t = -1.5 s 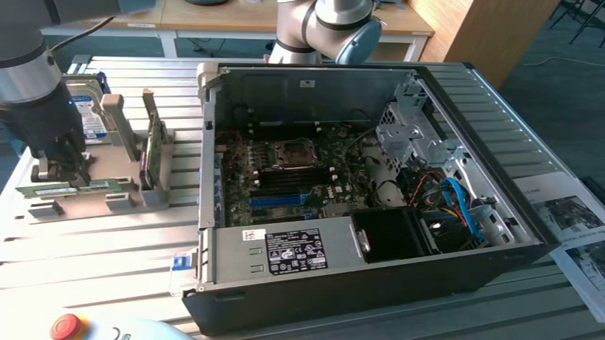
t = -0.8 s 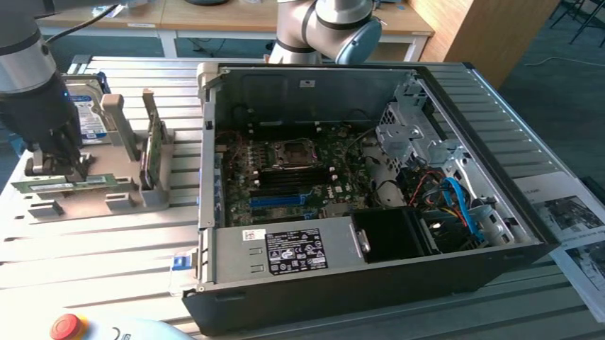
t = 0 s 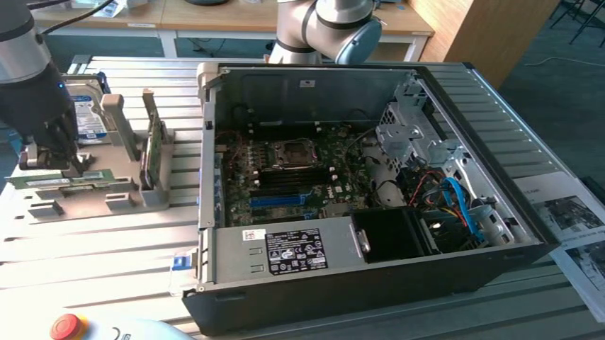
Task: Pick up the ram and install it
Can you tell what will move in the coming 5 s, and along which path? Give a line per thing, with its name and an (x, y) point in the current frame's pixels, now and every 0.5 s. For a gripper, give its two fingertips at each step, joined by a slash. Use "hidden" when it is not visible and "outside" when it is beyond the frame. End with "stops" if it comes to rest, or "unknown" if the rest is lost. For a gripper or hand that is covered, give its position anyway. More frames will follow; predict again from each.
green RAM stick: (61, 178) (57, 175) (54, 172) (51, 168) (48, 165) (45, 161) (43, 158) (40, 155) (37, 152) (35, 148) (33, 146)
gripper: (76, 175)/(76, 176) (74, 172)/(73, 173) (71, 168)/(71, 169) (68, 164)/(68, 165) (65, 161)/(65, 162) (62, 157)/(62, 158) (59, 154)/(59, 155) (56, 151)/(56, 152) (53, 147)/(53, 148) (50, 144)/(50, 145) (49, 143)/(49, 144)

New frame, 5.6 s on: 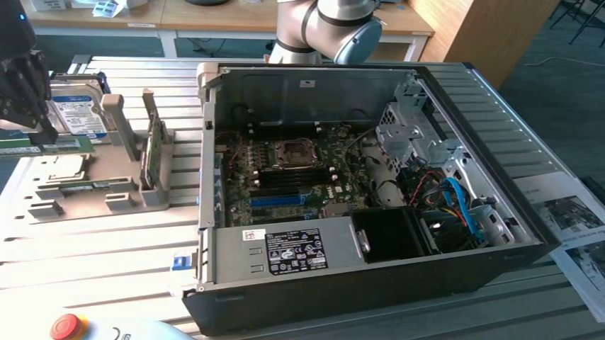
green RAM stick: (33, 145) (30, 142) (28, 139) (25, 136) (22, 133) (19, 128) (15, 123) (12, 118) (8, 114) stops
gripper: (49, 143)/(48, 144) (48, 140)/(47, 141) (46, 138)/(45, 139) (43, 134)/(43, 135) (40, 129)/(39, 130) (37, 124)/(36, 125) (33, 119)/(33, 120) (30, 114)/(29, 115) (26, 109)/(26, 110) stops

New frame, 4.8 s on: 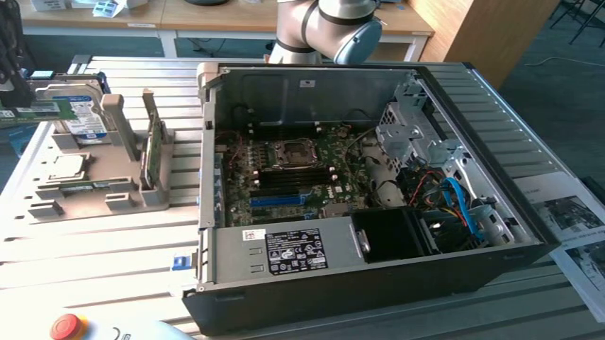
green RAM stick: (7, 111) (8, 111) (10, 112) (15, 112) (19, 112) (24, 112) (30, 113) (36, 113) (44, 113) (53, 113) (60, 114)
gripper: (25, 107)/(24, 108) (25, 107)/(25, 108) (28, 107)/(28, 108) (31, 107)/(31, 108) (37, 107)/(36, 108) (42, 108)/(42, 109) (49, 108)/(48, 109) (57, 108)/(56, 109) (65, 108)/(64, 109) (73, 109)/(73, 110) (81, 109)/(81, 110)

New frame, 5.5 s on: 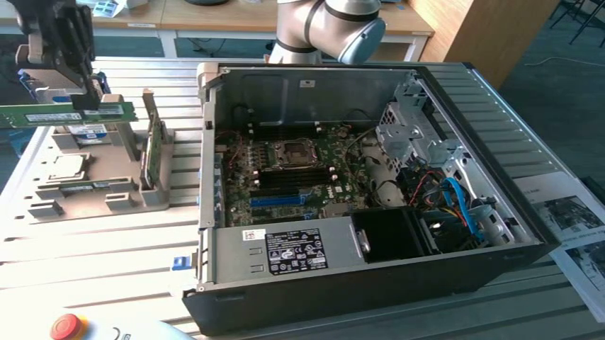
green RAM stick: (68, 114) (78, 114) (89, 114) (100, 114) (110, 114) (120, 115) (130, 115) (140, 115) (150, 115) (160, 116) (171, 116)
gripper: (90, 109)/(90, 110) (100, 109)/(99, 110) (110, 110)/(109, 110) (120, 110)/(120, 111) (130, 110)/(130, 111) (139, 110)/(139, 111) (149, 110)/(149, 111) (159, 110)/(159, 111) (169, 111)/(169, 112) (179, 111)/(179, 112) (189, 111)/(189, 112)

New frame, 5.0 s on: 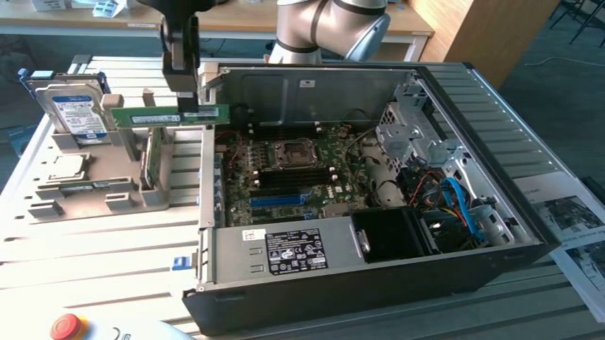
green RAM stick: (171, 116) (181, 116) (194, 116) (205, 117) (216, 117) (229, 117) (241, 117) (253, 118) (264, 118) (276, 119) (287, 119)
gripper: (189, 111)/(189, 112) (200, 111)/(200, 112) (211, 112)/(211, 113) (222, 112)/(222, 113) (233, 112)/(233, 113) (245, 113)/(245, 113) (257, 113)/(257, 114) (268, 113)/(269, 114) (280, 113)/(280, 114) (292, 113)/(292, 114) (303, 113)/(304, 114)

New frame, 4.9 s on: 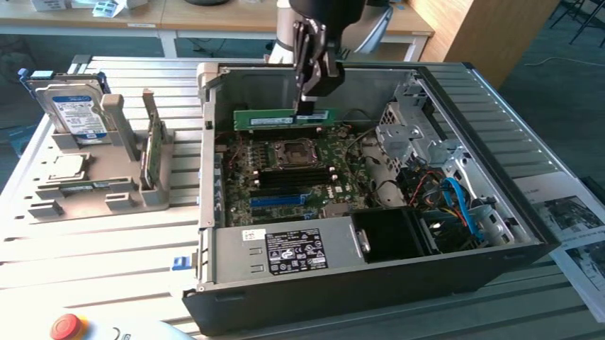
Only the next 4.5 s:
green RAM stick: (285, 119) (296, 119) (307, 119) (315, 119) (316, 119) (316, 118) (316, 116) (316, 113) (314, 110) (313, 107)
gripper: (301, 113)/(301, 114) (312, 113)/(312, 114) (323, 113)/(323, 114) (331, 113)/(332, 114) (331, 113)/(332, 114) (331, 113)/(332, 114) (331, 111)/(332, 111) (331, 107)/(331, 108) (330, 104)/(330, 104) (329, 100)/(329, 100)

